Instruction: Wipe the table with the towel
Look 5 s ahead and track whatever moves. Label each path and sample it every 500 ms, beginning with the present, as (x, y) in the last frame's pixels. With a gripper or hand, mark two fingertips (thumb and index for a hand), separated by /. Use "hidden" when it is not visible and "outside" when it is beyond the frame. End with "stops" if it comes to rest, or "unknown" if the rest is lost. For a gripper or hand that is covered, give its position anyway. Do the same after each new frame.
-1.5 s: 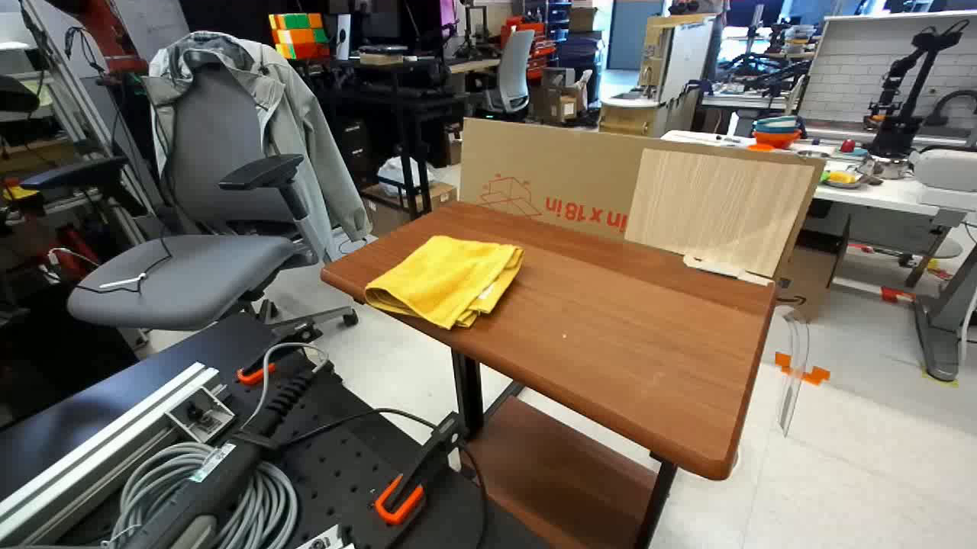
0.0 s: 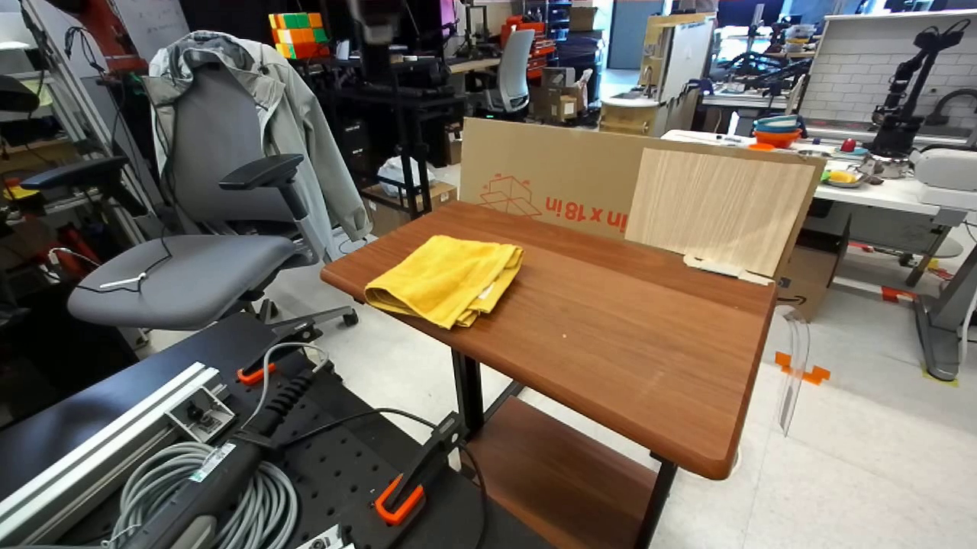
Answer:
yellow towel: (447, 281) (447, 281) (449, 280) (466, 279) (483, 277) (546, 303) (663, 361) (704, 348) (666, 284) (556, 262) (468, 250)
gripper: (372, 73)/(339, 40) (446, 132)/(415, 92) (420, 189)/(403, 154) (437, 292)/(433, 260) (462, 321)/(460, 291) (541, 342)/(539, 305) (633, 435)/(641, 377) (670, 416)/(684, 364) (633, 317)/(650, 285) (543, 274)/(554, 249) (439, 285)/(441, 261)

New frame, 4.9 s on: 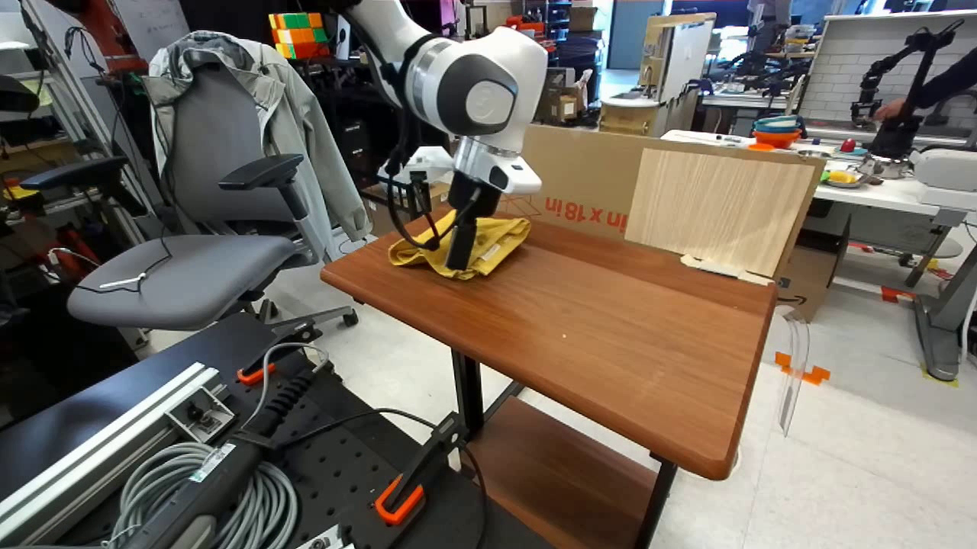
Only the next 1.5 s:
yellow towel: (461, 244) (510, 289) (559, 333) (598, 369)
human hand: (876, 111)/(873, 119) (868, 112)/(864, 119) (859, 113)/(855, 120) (852, 114)/(847, 120)
gripper: (449, 284)/(452, 260) (403, 302)/(399, 278) (505, 354)/(495, 320) (593, 427)/(585, 373)

